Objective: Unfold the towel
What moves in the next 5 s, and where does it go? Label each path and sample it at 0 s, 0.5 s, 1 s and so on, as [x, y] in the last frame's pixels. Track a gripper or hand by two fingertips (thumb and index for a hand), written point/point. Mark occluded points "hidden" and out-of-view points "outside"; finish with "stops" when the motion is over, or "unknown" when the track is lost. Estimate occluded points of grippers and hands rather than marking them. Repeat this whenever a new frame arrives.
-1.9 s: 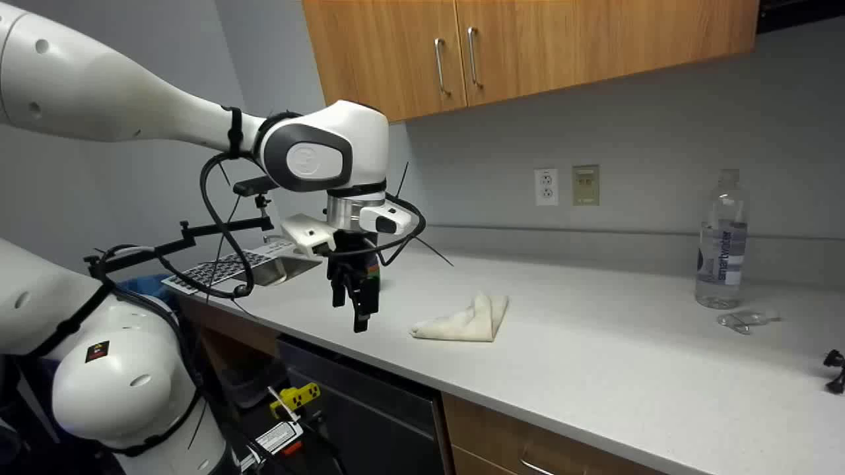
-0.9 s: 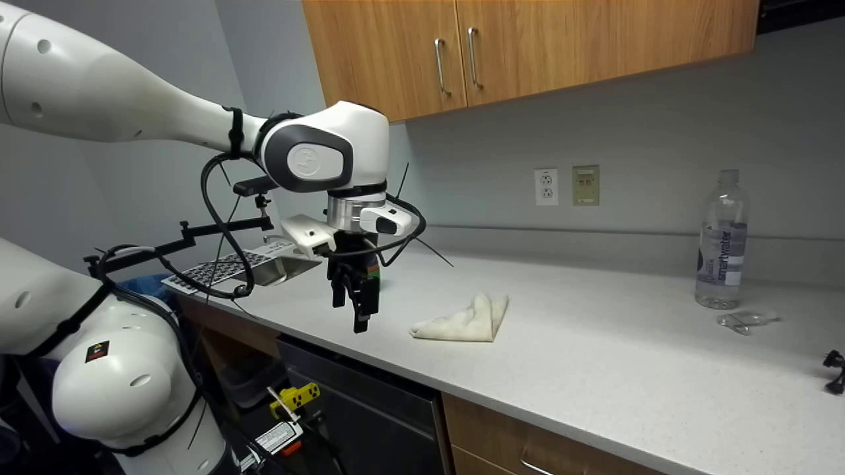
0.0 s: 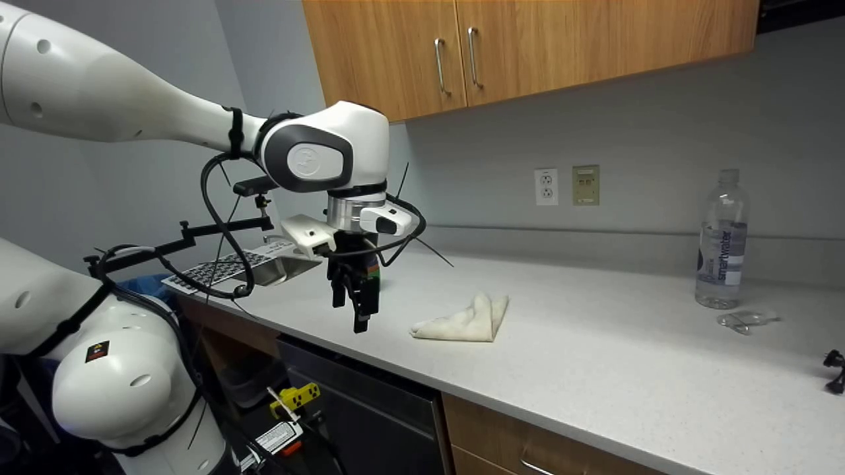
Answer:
gripper: [360, 331]/[340, 308] [360, 331]/[340, 308] [364, 334]/[343, 312] [368, 336]/[347, 315] [369, 313]/[345, 299] [372, 276]/[344, 270] [373, 281]/[345, 274] [405, 266]/[377, 265] [419, 257]/[390, 259] [422, 262]/[393, 263] [444, 262]/[415, 264]

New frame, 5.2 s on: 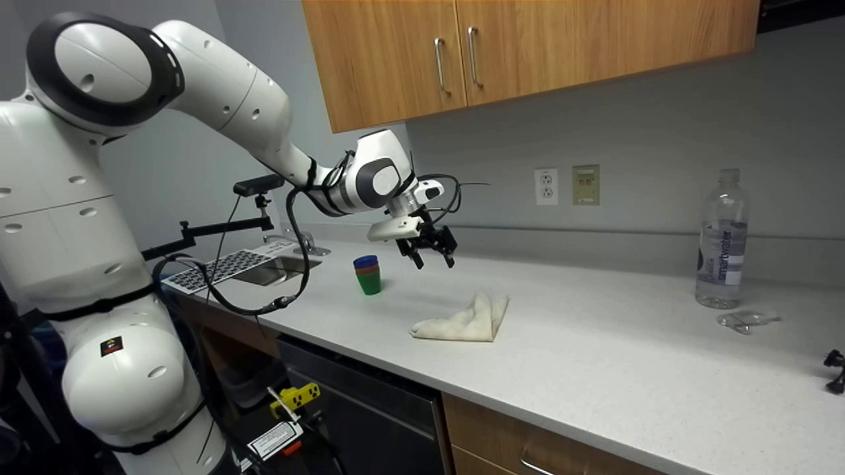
human hand: outside outside [19, 368]/[46, 355] [21, 376]/[46, 368] [26, 390]/[46, 389] [30, 403]/[46, 410] outside outside outside outside outside
gripper: [451, 266]/[423, 267] [453, 271]/[425, 272] [465, 279]/[436, 279] [477, 276]/[448, 277] [481, 283]/[452, 283] [488, 290]/[461, 290] [490, 295]/[468, 295] [483, 297]/[478, 297] [480, 288]/[479, 288] [476, 314]/[476, 314] [475, 324]/[475, 324]

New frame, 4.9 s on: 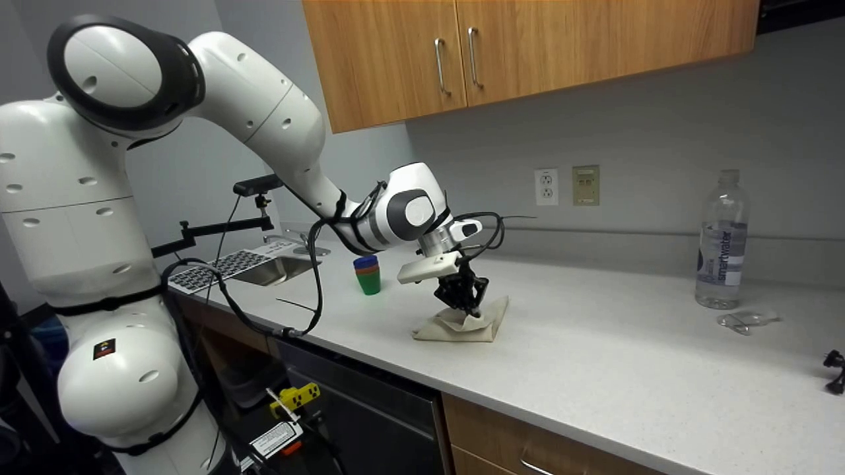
stained cream towel: [466, 325] [463, 330] [462, 337] [461, 348] stops
gripper: [476, 322]/[476, 322] [467, 340]/[466, 340] [458, 351]/[455, 351] [462, 352]/[439, 351] [468, 335]/[432, 337] [452, 313]/[417, 318] [436, 310]/[400, 313] [436, 311]/[400, 314] [437, 318]/[401, 322] [437, 316]/[403, 322] [443, 320]/[411, 329]

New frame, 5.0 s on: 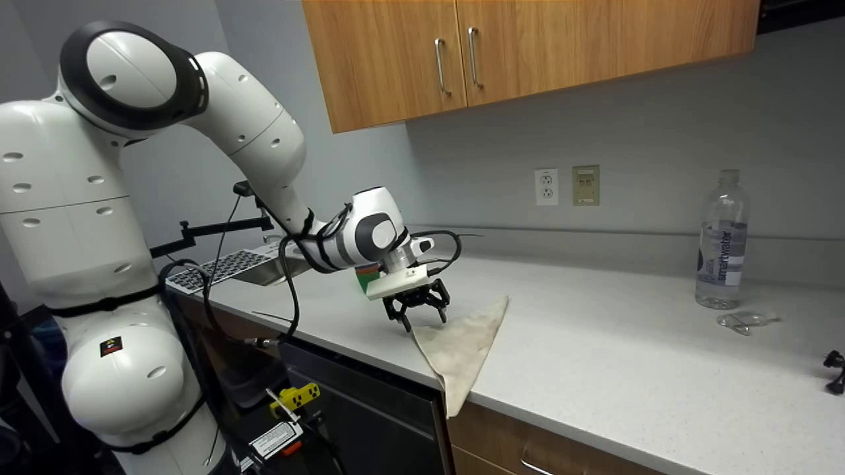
gripper: [443, 320]/[411, 329] [442, 329]/[426, 333] [435, 330]/[434, 330] [442, 327]/[422, 333] [445, 326]/[417, 334] [439, 331]/[430, 334] [438, 333]/[437, 334] [428, 338]/[427, 339] [424, 339]/[422, 340] stops

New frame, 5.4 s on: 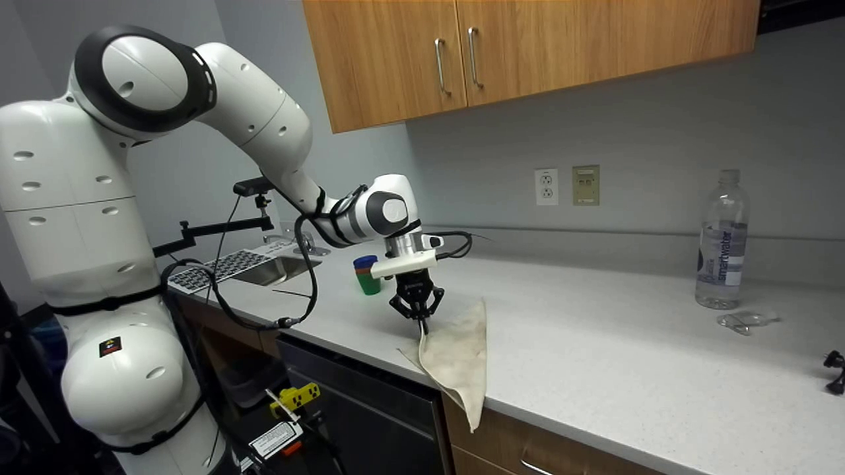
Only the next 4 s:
stained cream towel: [454, 358] [455, 359] [463, 353] [478, 352] [490, 356] stops
gripper: [426, 333]/[425, 333] [466, 312]/[465, 313] [509, 293]/[509, 293] [546, 291]/[546, 292] [560, 297]/[551, 310] [548, 280]/[528, 309] [511, 277]/[483, 301] [485, 258]/[454, 281] [463, 248]/[430, 266]

